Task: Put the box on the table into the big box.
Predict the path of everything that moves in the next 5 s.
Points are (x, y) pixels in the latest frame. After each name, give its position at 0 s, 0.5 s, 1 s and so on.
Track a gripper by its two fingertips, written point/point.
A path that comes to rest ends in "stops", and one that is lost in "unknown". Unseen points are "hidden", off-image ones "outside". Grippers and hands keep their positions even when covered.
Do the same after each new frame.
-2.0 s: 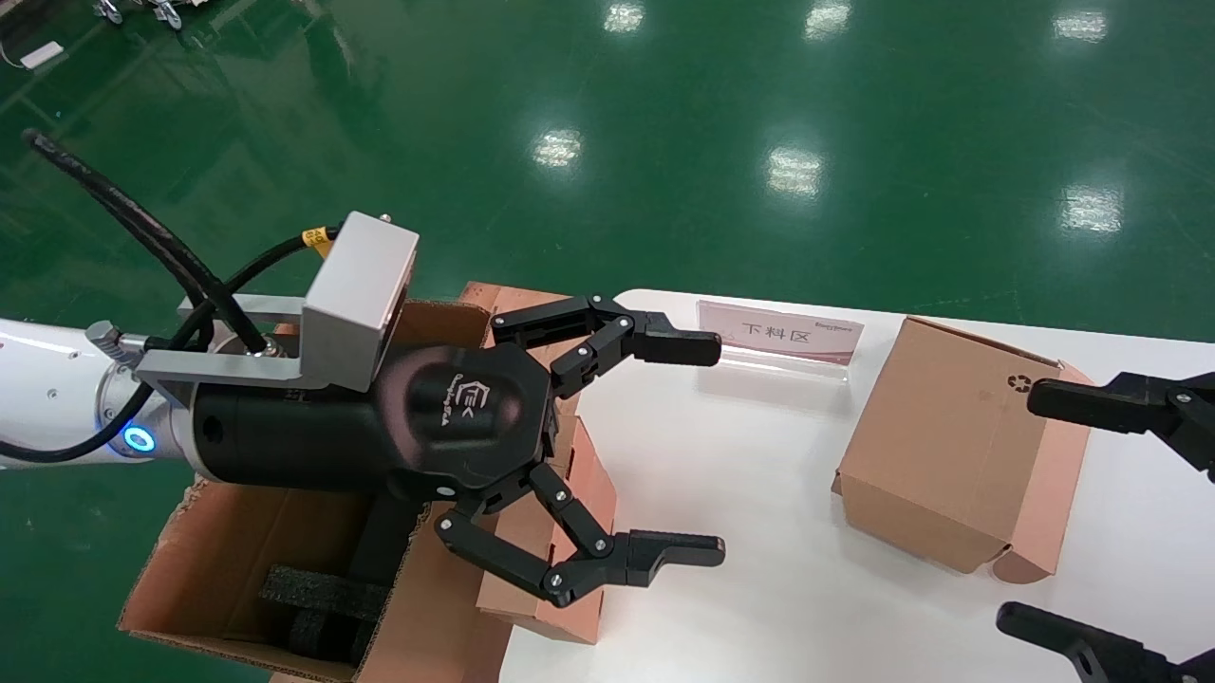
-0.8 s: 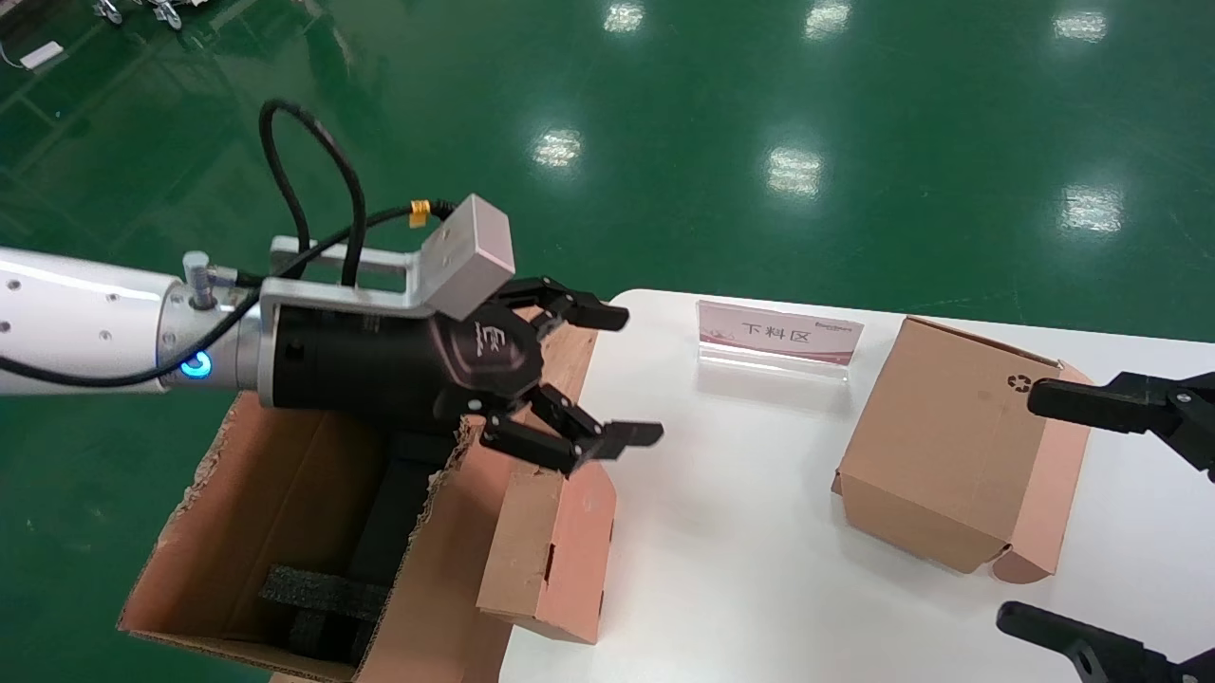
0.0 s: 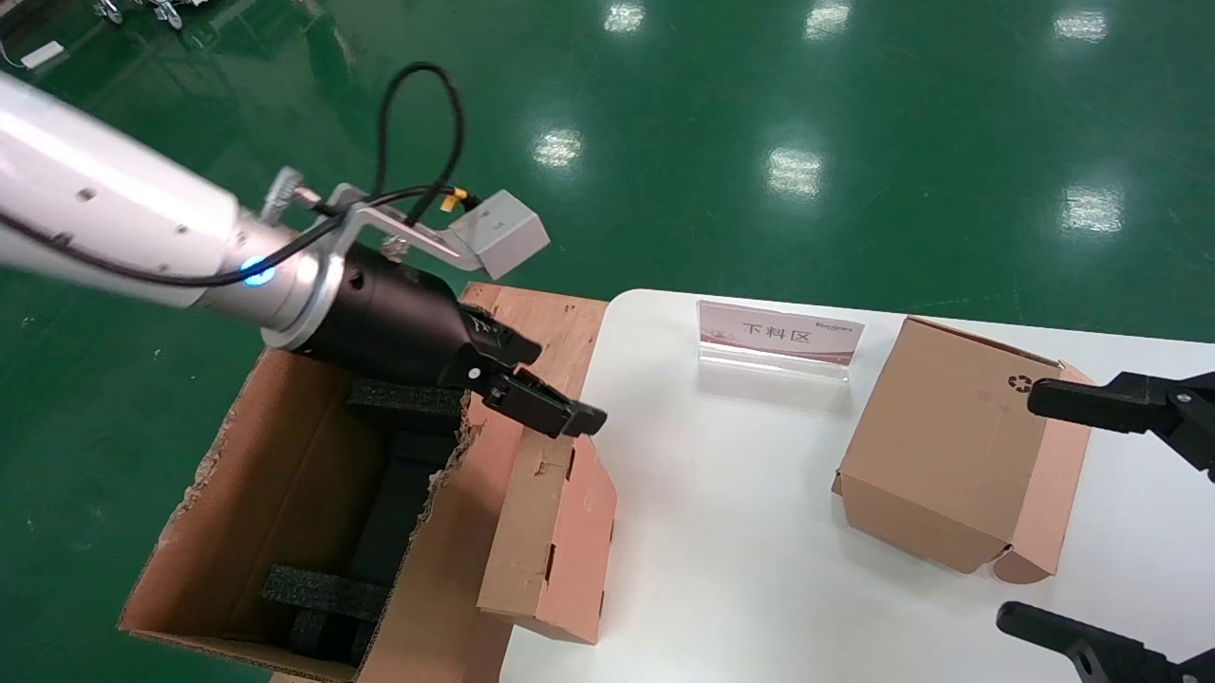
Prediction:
small flat cardboard box: (549, 529) (549, 529) (549, 529) (549, 529) (549, 529) (549, 529) (549, 529) (549, 529) (549, 529) (550, 512) (554, 462)
robot's left gripper: (604, 439)/(565, 374) (544, 424)/(486, 367) (527, 436)/(462, 377) (535, 488)/(471, 427) (557, 533)/(492, 470) (572, 548)/(506, 486) (577, 559)/(510, 501) (577, 566)/(510, 508) (577, 567)/(510, 510) (573, 565)/(514, 514) (560, 555)/(528, 527)
robot's right gripper: (1157, 659)/(1168, 439) (1157, 659)/(1168, 439) (1157, 659)/(1168, 439) (1157, 659)/(1168, 439) (1157, 659)/(1168, 439) (1157, 659)/(1168, 439) (1157, 659)/(1168, 439) (1157, 659)/(1168, 439) (1157, 658)/(1169, 439) (1151, 650)/(1163, 442) (1125, 612)/(1136, 459)

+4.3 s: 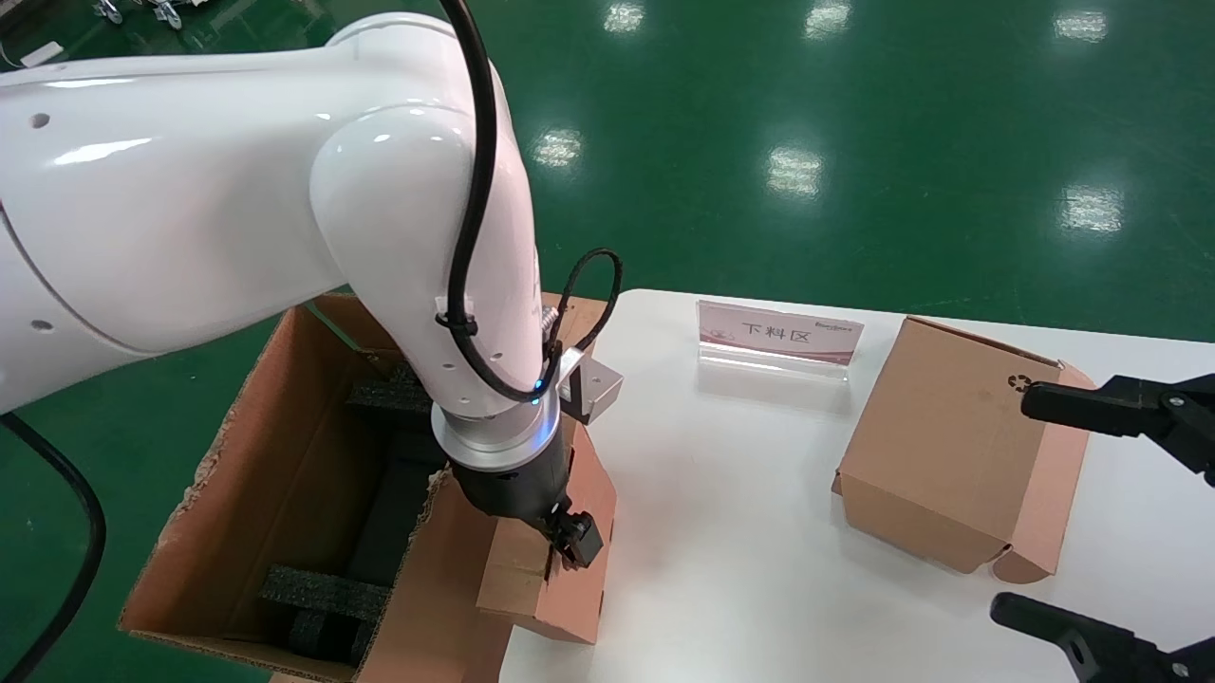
small flat cardboard box: (549, 529) (553, 479) (557, 428) (547, 364) (479, 249) (412, 133) (331, 128) (267, 262) (233, 413) (246, 447) (288, 440)
robot's left gripper: (575, 566)/(512, 512) (566, 560)/(522, 522) (556, 530)/(537, 514) (561, 382)/(544, 374) (514, 194)/(497, 187) (412, 96)/(394, 87) (319, 136)/(300, 126) (281, 277)/(263, 270) (252, 397)/(233, 391) (264, 440)/(246, 436) (298, 447)/(283, 445)
robot's right gripper: (1157, 658)/(1168, 439) (1134, 628)/(1147, 451) (1107, 572)/(1115, 482) (1100, 536)/(1103, 510) (1100, 527)/(1101, 518) (1100, 534)/(1102, 512) (1106, 569)/(1114, 484) (1135, 629)/(1148, 450) (1155, 655)/(1166, 440) stops

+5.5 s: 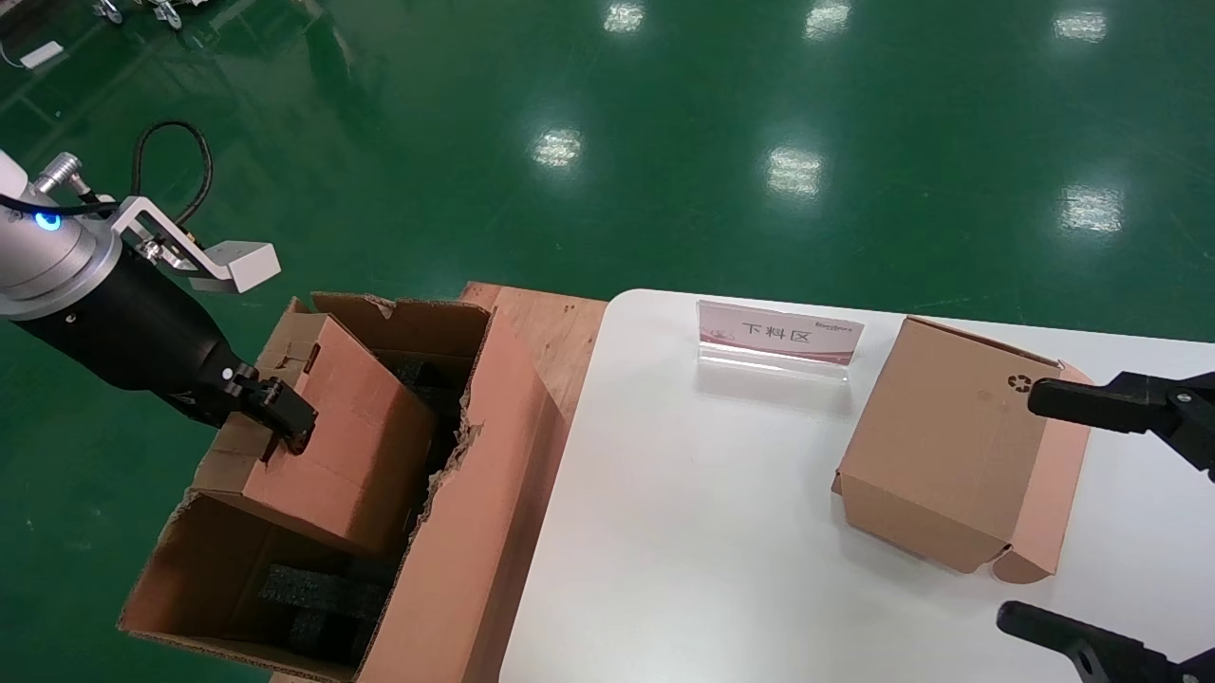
small flat cardboard box: (315, 438) (311, 448) (297, 456) (287, 462) (282, 465) (277, 469) (277, 476) (278, 482) (287, 488) (326, 508) (349, 520)
robot's left gripper: (307, 445)/(294, 442) (300, 460)/(288, 456) (287, 472)/(274, 468) (273, 467)/(261, 463) (264, 469)/(252, 465) (269, 480)/(257, 476) (269, 492)/(258, 488) (267, 500)/(257, 497) (269, 502)/(255, 498) (278, 505)/(245, 495) (289, 505)/(233, 487)

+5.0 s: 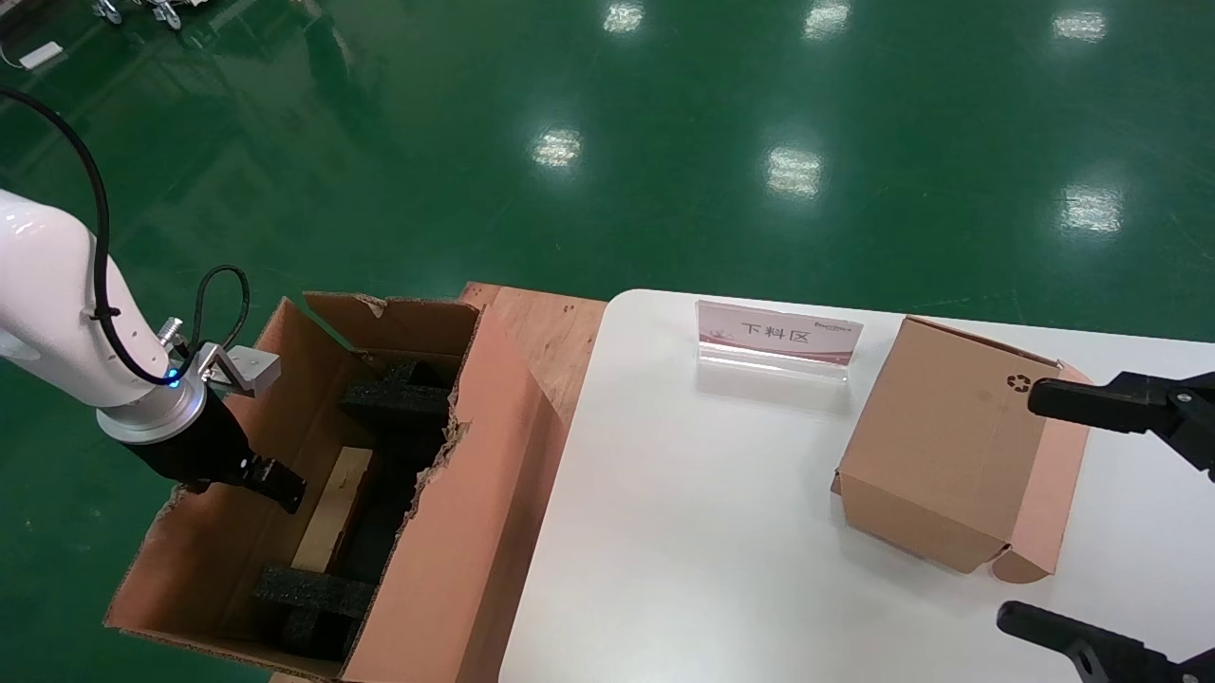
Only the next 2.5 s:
robot's left gripper: (289, 505)/(233, 487) (314, 482)/(250, 463) (339, 431)/(284, 415) (341, 390)/(296, 374) (373, 390)/(332, 366) (428, 396)/(394, 359)

